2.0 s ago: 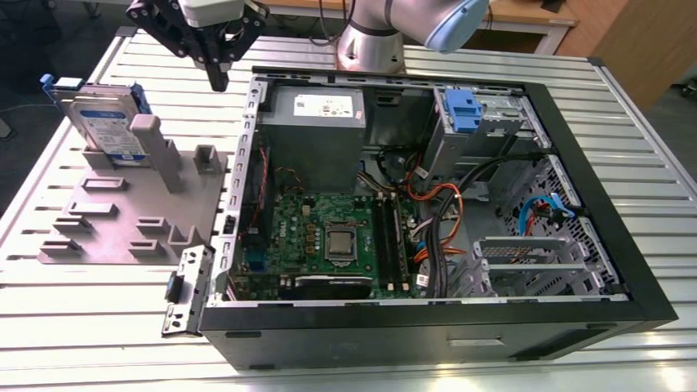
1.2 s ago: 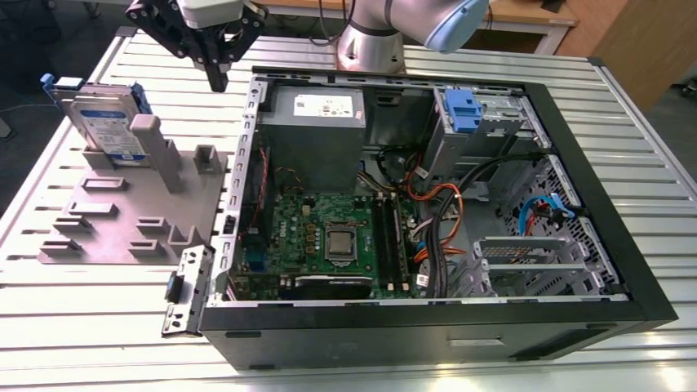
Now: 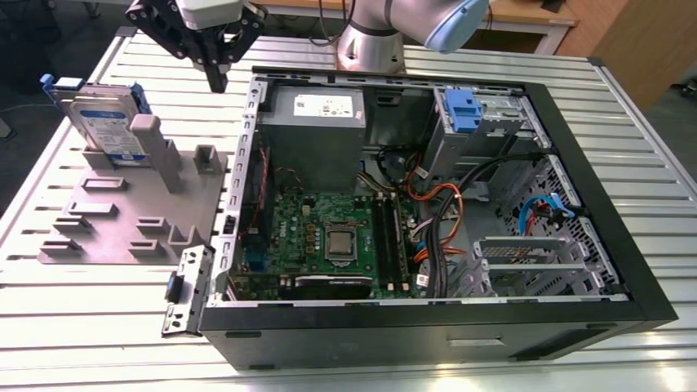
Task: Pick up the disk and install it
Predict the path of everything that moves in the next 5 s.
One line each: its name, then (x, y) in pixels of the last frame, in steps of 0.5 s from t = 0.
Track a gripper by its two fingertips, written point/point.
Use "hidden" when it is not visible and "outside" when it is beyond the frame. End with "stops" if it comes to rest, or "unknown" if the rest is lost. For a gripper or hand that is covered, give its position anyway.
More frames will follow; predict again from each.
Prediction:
gripper: (225, 91)/(225, 91) (225, 91)/(224, 91) (223, 91)/(223, 91) (217, 91)/(217, 91) (213, 91)/(213, 91) (210, 91)/(209, 91) stops

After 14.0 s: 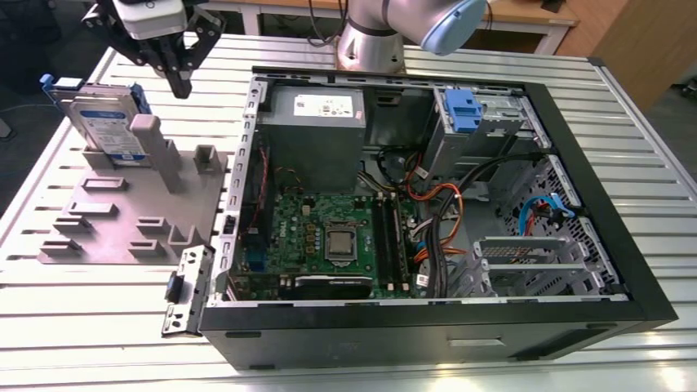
gripper: (190, 97)/(189, 97) (190, 97)/(189, 97) (190, 97)/(189, 97) (185, 97)/(185, 97) (180, 96)/(179, 96) (176, 96)/(176, 96) (176, 96)/(176, 96) (176, 96)/(176, 96) (174, 96)/(174, 95) (169, 94)/(168, 94) (167, 91)/(166, 91)

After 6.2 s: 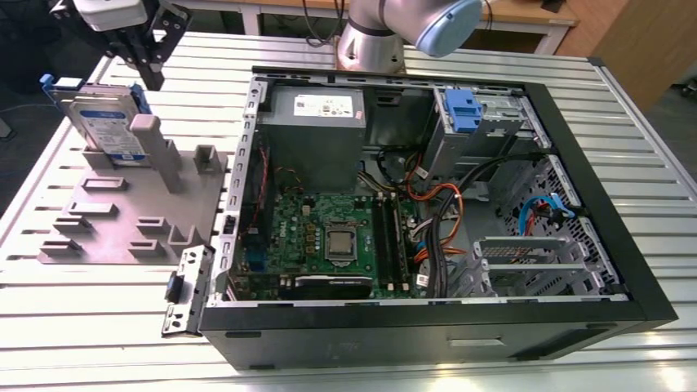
gripper: (162, 89)/(161, 89) (158, 89)/(157, 89) (155, 89)/(155, 89) (155, 87)/(154, 87) (153, 84)/(153, 84) (147, 82)/(147, 82) (145, 81)/(144, 81) (144, 81)/(144, 81) stops

